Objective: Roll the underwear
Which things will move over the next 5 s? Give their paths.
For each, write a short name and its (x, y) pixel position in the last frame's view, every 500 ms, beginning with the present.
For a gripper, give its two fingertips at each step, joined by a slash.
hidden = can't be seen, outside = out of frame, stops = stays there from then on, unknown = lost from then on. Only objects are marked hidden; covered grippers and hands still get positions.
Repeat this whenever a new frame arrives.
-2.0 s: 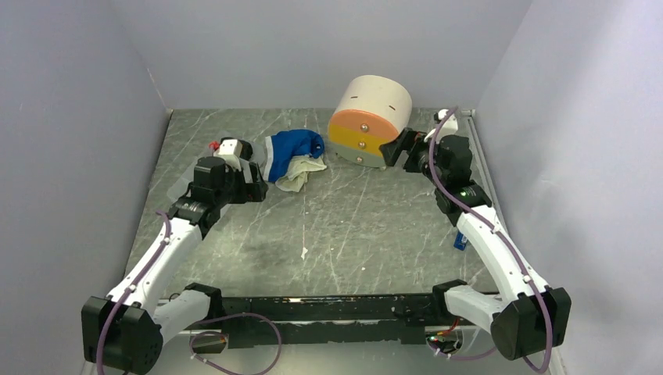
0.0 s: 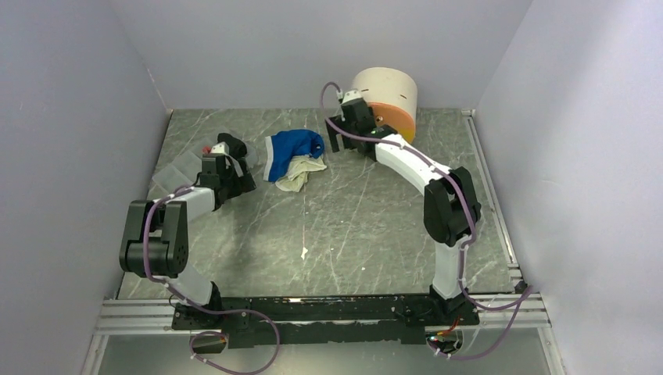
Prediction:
blue underwear with white trim: (292, 151) (292, 151) (292, 151) (307, 175) (323, 199) (337, 221) (338, 222) (338, 222) (337, 215) (345, 209) (352, 209)
robot's left gripper: (230, 191)/(254, 183) (216, 193)/(240, 181) (214, 206)/(238, 192) (221, 206)/(244, 194) (225, 207)/(248, 195) (261, 211)/(283, 207) (260, 221)/(285, 218) (252, 220)/(278, 216) (256, 219)/(282, 217) (281, 204)/(304, 206) (325, 194)/(341, 214)
robot's right gripper: (335, 144)/(361, 136) (284, 164)/(304, 156) (276, 162)/(285, 159) (283, 147)/(283, 147) (324, 183)/(324, 183) (364, 244)/(365, 243) (346, 247)/(356, 243) (340, 271)/(353, 261) (346, 257)/(346, 257) (368, 209)/(368, 209) (379, 207)/(379, 207)

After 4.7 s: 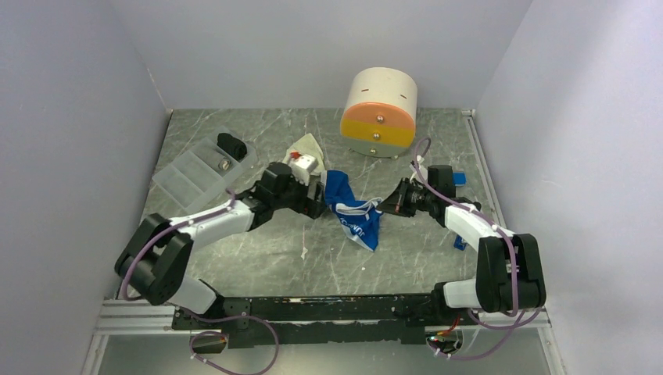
blue underwear with white trim: (352, 209) (353, 209) (353, 209) (349, 209) (345, 219) (347, 235) (322, 213) (313, 214) (306, 215) stops
robot's left gripper: (307, 196)/(328, 206) (337, 191)/(346, 217) (342, 206)/(342, 216) (344, 189)/(344, 189) (310, 197)/(310, 197) (318, 211)/(318, 211) (286, 214)/(286, 214) (242, 210)/(268, 209) (258, 194)/(285, 199) (301, 157)/(317, 175) (299, 177)/(308, 192)
robot's right gripper: (378, 208)/(378, 208) (380, 207)/(381, 207) (382, 207)/(382, 207) (382, 201)/(382, 201) (383, 202)/(383, 202) (377, 193)/(377, 193) (314, 169)/(315, 169) (291, 189)/(309, 184) (346, 240)/(361, 249) (346, 233)/(354, 246) (342, 236)/(347, 243)

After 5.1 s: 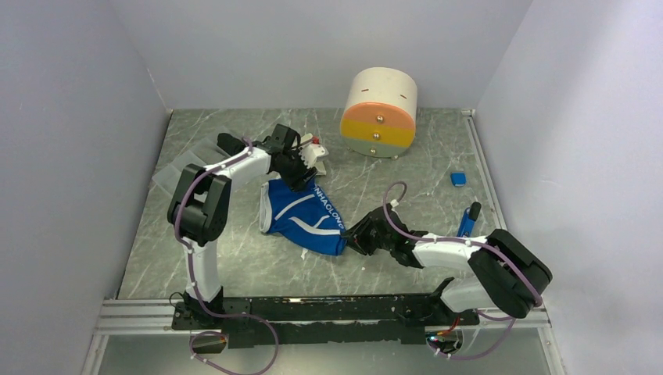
blue underwear with white trim: (306, 215) (305, 208) (314, 209) (319, 222) (323, 239) (323, 242) (324, 234) (328, 226) stops
robot's left gripper: (300, 180)/(306, 190) (299, 180)/(299, 180) (280, 183)/(280, 183) (275, 215)/(275, 215) (259, 218)/(282, 216) (262, 219)/(283, 216) (277, 222)/(284, 219) (276, 195)/(278, 195) (280, 206)/(291, 206) (285, 205)/(297, 208) (292, 205)/(292, 205)
robot's right gripper: (341, 235)/(345, 240) (346, 217)/(347, 217) (370, 200)/(371, 200) (360, 203)/(361, 203) (352, 199)/(376, 197) (355, 204)/(373, 207) (354, 202)/(354, 202) (360, 185)/(360, 185) stops

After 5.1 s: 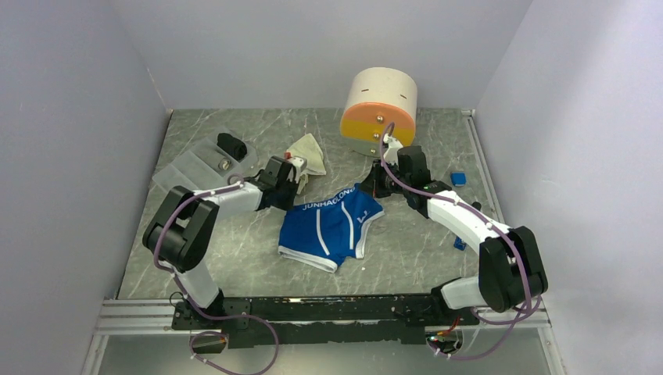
robot's left gripper: (292, 205)/(292, 205) (288, 182)/(288, 182) (281, 189)/(282, 189) (260, 191)/(283, 192) (261, 236)/(279, 232) (273, 236)/(278, 234) (276, 232)/(276, 232) (268, 240)/(270, 239) (256, 211)/(282, 205) (278, 202)/(292, 200) (282, 205)/(292, 204)
robot's right gripper: (360, 187)/(360, 187) (362, 183)/(364, 183) (361, 183)/(372, 183) (371, 195)/(389, 196) (374, 211)/(387, 212) (378, 208)/(380, 208) (377, 213)/(378, 213) (390, 241)/(392, 242) (375, 205)/(393, 210) (372, 197)/(384, 202) (370, 199)/(378, 202)

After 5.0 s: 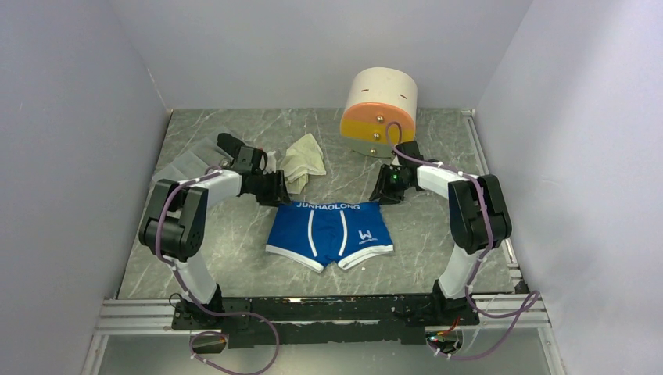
blue underwear with white trim: (329, 233) (329, 227) (327, 218) stops
robot's left gripper: (282, 205)/(291, 204) (287, 198)/(287, 198) (283, 186)/(288, 185) (268, 179)/(287, 179) (304, 204)/(320, 212) (310, 211)/(326, 220) (321, 211)/(337, 222) (340, 215)/(356, 229) (266, 213)/(291, 209) (256, 227)/(272, 216) (261, 230)/(273, 223)
robot's right gripper: (370, 200)/(378, 203) (375, 191)/(375, 191) (374, 185)/(379, 187) (377, 202)/(392, 206) (382, 227)/(390, 230) (389, 235)/(389, 235) (388, 220)/(397, 223) (379, 199)/(388, 203) (344, 186)/(355, 188) (299, 181)/(311, 181) (285, 183)/(296, 182)

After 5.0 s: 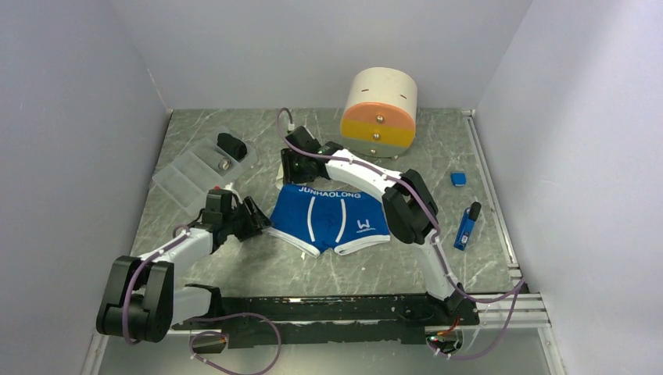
blue underwear with white trim: (328, 220) (328, 220) (328, 220) (328, 220) (327, 220) (336, 219) (345, 219) (353, 219) stops
robot's left gripper: (261, 230)/(272, 223) (264, 230)/(272, 225) (267, 230)/(273, 227) (270, 230)/(272, 229) (269, 231)/(270, 231) (287, 221)/(287, 221) (332, 218)/(332, 218) (363, 221)/(363, 221) (378, 220)/(378, 220) (379, 226)/(380, 227) (381, 222)/(395, 224)
robot's right gripper: (284, 183)/(295, 182) (280, 188)/(290, 187) (280, 191)/(289, 190) (282, 191)/(287, 190) (282, 191)/(282, 191) (291, 178)/(291, 178) (334, 178)/(334, 178) (356, 174)/(356, 174) (364, 182)/(365, 182) (369, 185)/(371, 185) (372, 185)/(382, 188)

